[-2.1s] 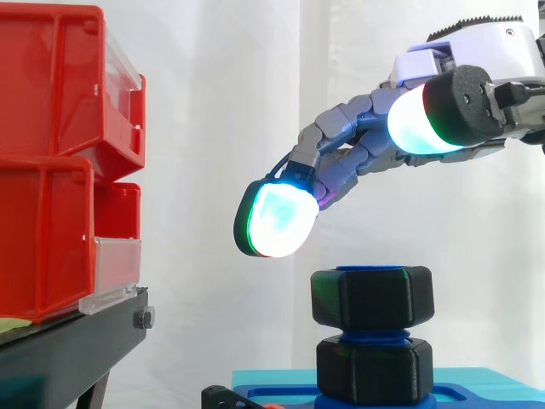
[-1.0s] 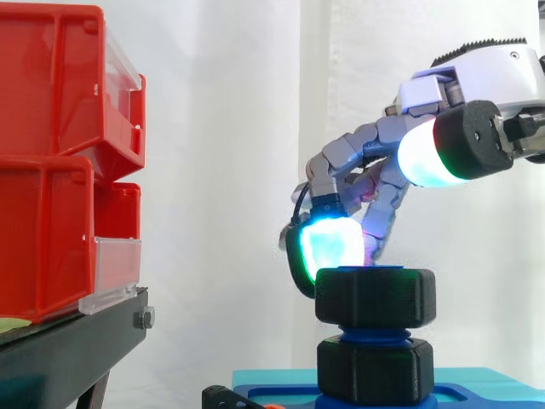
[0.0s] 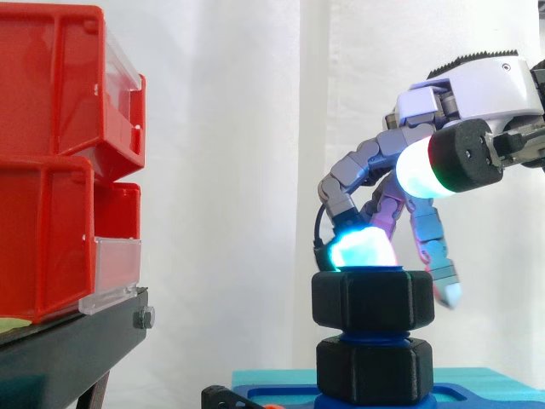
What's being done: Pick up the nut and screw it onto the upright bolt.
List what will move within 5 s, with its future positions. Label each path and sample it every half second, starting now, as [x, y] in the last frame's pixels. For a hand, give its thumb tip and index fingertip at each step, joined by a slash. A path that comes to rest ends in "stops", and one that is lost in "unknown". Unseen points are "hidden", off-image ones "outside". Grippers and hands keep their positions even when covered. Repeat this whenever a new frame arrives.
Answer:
robot hand with glowing fingertips: [399, 173]/[375, 291] [397, 150]/[316, 266] [400, 130]/[266, 250] [416, 138]/[260, 268] [420, 153]/[275, 283] [417, 157]/[300, 290] [414, 170]/[350, 294] [415, 185]/[407, 289] [415, 161]/[391, 268] [419, 109]/[318, 230] [416, 127]/[284, 244]

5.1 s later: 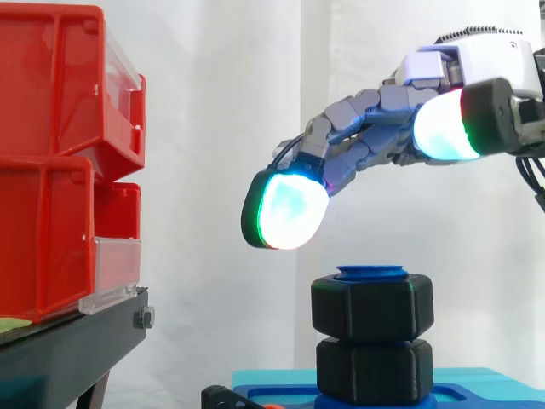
robot hand with glowing fingertips: [416, 131]/[277, 247] [416, 153]/[286, 271] [415, 171]/[298, 291] [413, 173]/[324, 298] [410, 176]/[381, 289] [403, 140]/[343, 258] [402, 126]/[287, 247] [402, 144]/[259, 264] [404, 166]/[253, 289] [410, 185]/[267, 310] [409, 187]/[290, 312]

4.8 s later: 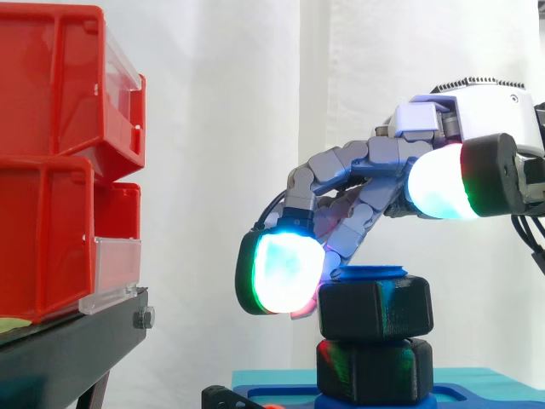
robot hand with glowing fingertips: [410, 186]/[278, 313] [408, 189]/[307, 312] [405, 158]/[330, 282] [402, 127]/[352, 253] [386, 92]/[254, 207] [395, 130]/[238, 253] [406, 154]/[249, 281] [408, 174]/[259, 304] [415, 202]/[270, 331] [422, 202]/[283, 340] [415, 203]/[308, 339]

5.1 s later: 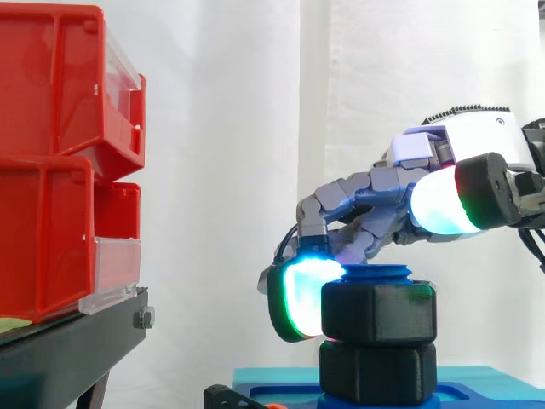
robot hand with glowing fingertips: [413, 204]/[313, 338] [412, 212]/[382, 326] [394, 158]/[303, 276] [394, 123]/[253, 242] [408, 162]/[249, 286] [417, 163]/[261, 318] [419, 167]/[276, 326] [416, 173]/[315, 332] [415, 179]/[365, 334] [411, 165]/[336, 318] [398, 110]/[260, 248]

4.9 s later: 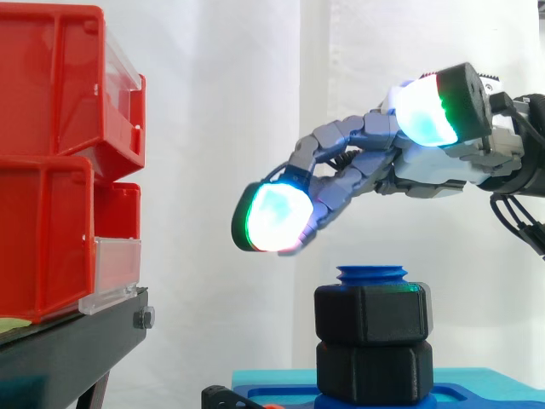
robot hand with glowing fingertips: [398, 113]/[264, 250] [398, 98]/[246, 243] [401, 140]/[261, 286] [405, 171]/[275, 318] [403, 204]/[280, 352] [400, 221]/[289, 371] [397, 216]/[301, 369] [395, 209]/[315, 363] [397, 209]/[329, 357] [398, 211]/[336, 355] [402, 195]/[336, 339]

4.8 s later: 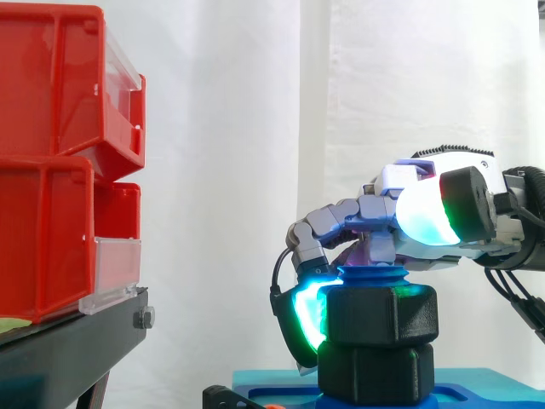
robot hand with glowing fingertips: [398, 212]/[339, 354] [408, 169]/[331, 316] [418, 126]/[323, 278] [429, 83]/[316, 236] [436, 46]/[318, 183] [437, 40]/[333, 168] [520, 44]/[405, 169] [542, 40]/[441, 168] [543, 26]/[440, 144] [543, 17]/[436, 127] [543, 17]/[436, 127]

